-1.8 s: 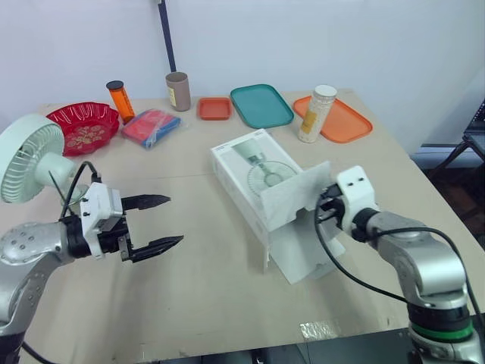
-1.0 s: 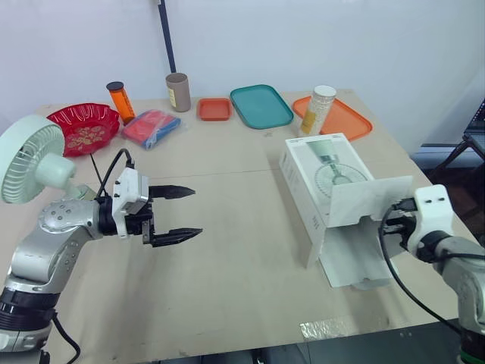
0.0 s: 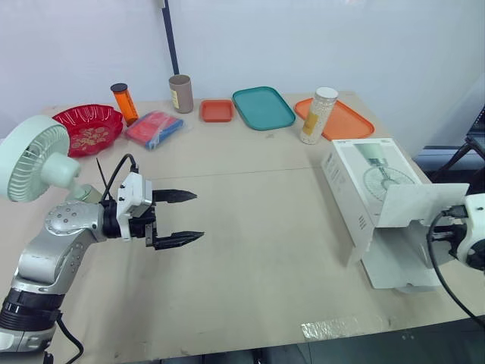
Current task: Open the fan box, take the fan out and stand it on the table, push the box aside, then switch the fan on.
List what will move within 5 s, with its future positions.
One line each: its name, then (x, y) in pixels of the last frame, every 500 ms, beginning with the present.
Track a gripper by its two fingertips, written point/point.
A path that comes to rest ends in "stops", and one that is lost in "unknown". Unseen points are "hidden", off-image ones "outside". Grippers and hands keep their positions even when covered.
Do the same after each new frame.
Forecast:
left gripper: (197, 196)/(205, 233) (196, 198)/(204, 235) (197, 198)/(204, 235) (202, 198)/(210, 235) (202, 200)/(211, 237) (179, 211)/(198, 244) (127, 230)/(158, 251) (62, 251)/(107, 254) (33, 238)/(74, 236) (12, 217)/(46, 213) (0, 198)/(35, 193)
right gripper: (417, 221)/(415, 224) (419, 220)/(418, 223) (427, 205)/(408, 223) (460, 210)/(439, 234) (443, 157)/(408, 187) (345, 163)/(321, 203) (285, 190)/(276, 234) (270, 192)/(264, 233) (263, 195)/(259, 237) (259, 200)/(255, 241) (256, 203)/(252, 245)

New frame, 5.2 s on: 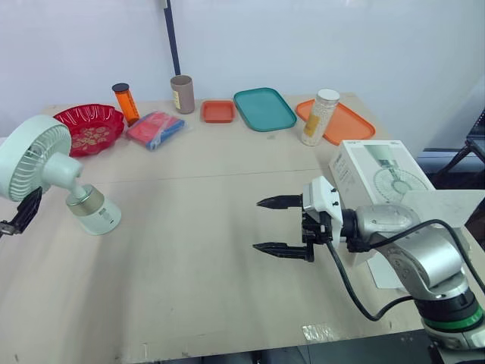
mint green desk fan: (52, 171) (52, 170) (54, 169) (56, 169) (59, 171) (68, 169) (95, 160) (141, 152) (165, 158) (176, 158) (177, 158)
left gripper: (0, 190)/(41, 187) (11, 182)/(61, 182) (15, 180)/(61, 182) (32, 175)/(56, 179) (38, 177)/(61, 180) (49, 176)/(73, 180) (79, 167)/(102, 171) (125, 158)/(147, 162) (148, 162)/(170, 167) (159, 163)/(181, 167) (161, 164)/(183, 168)
right gripper: (256, 204)/(252, 246) (253, 195)/(247, 234) (252, 194)/(245, 234) (252, 197)/(245, 238) (252, 197)/(245, 238) (251, 185)/(242, 226) (245, 180)/(235, 221) (228, 174)/(216, 213) (214, 161)/(198, 195) (203, 163)/(191, 186) (196, 167)/(190, 177)

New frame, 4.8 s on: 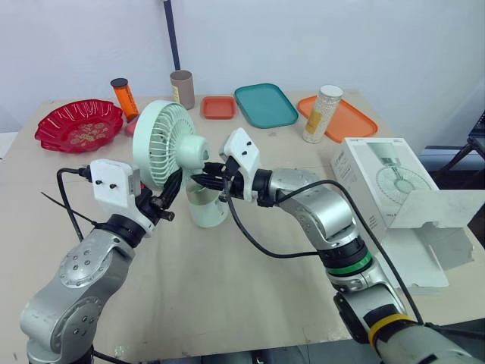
mint green desk fan: (177, 158) (177, 158) (180, 163) (179, 166) (181, 172) (185, 179) (189, 185) (192, 198) (194, 209) (193, 214) (191, 218)
left gripper: (161, 164)/(183, 168) (161, 164)/(183, 168) (151, 161)/(189, 169) (130, 170)/(171, 178) (130, 189)/(164, 201) (137, 210)/(162, 227) (144, 232)/(160, 253) (155, 240)/(163, 252) (169, 241)/(171, 244) (181, 236)/(183, 239) (184, 238)/(185, 242)
right gripper: (196, 167)/(190, 177) (196, 167)/(190, 177) (198, 170)/(193, 180) (197, 172)/(192, 182) (199, 179)/(194, 189) (202, 186)/(198, 198) (205, 193)/(201, 206) (207, 202)/(204, 216) (209, 211)/(206, 225) (209, 215)/(206, 230) (207, 218)/(204, 234)

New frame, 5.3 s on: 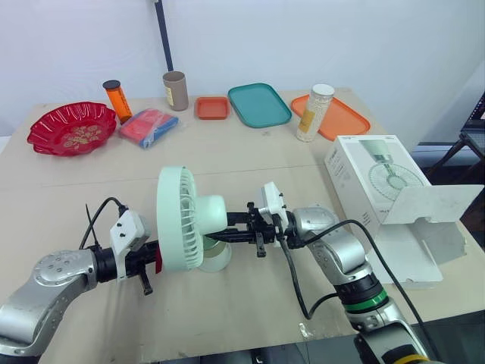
left gripper: (183, 241)/(185, 244) (192, 244)/(194, 247) (193, 243)/(195, 246) (194, 242)/(195, 245) (195, 241)/(196, 244) (196, 240)/(197, 243) (197, 240)/(198, 243) (197, 240)/(199, 243) (192, 238)/(193, 241) (179, 233)/(180, 236) (170, 235)/(172, 238)

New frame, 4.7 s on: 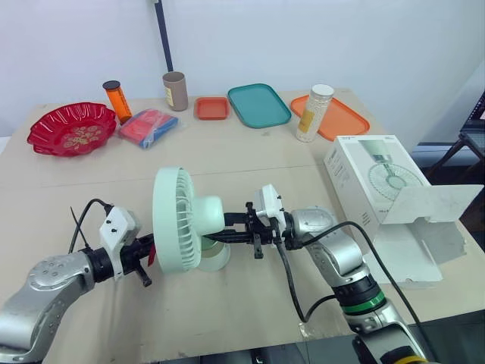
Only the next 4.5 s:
mint green desk fan: (188, 220) (197, 213) (206, 205) (217, 202) (219, 201) (224, 200) (226, 198) stops
left gripper: (174, 231)/(175, 234) (168, 237)/(170, 240) (163, 244)/(165, 246) (163, 246)/(164, 249) (165, 245)/(167, 248) (168, 243)/(169, 246) (169, 241)/(169, 244) (168, 241)/(169, 243) (159, 239)/(169, 252) (151, 239)/(166, 266)
right gripper: (205, 220)/(202, 235) (213, 213)/(210, 228) (221, 206)/(218, 221) (227, 202)/(224, 218) (229, 202)/(226, 217) (233, 201)/(230, 215) (236, 196)/(232, 225) (245, 194)/(241, 234) (281, 203)/(272, 240) (311, 211)/(293, 245)

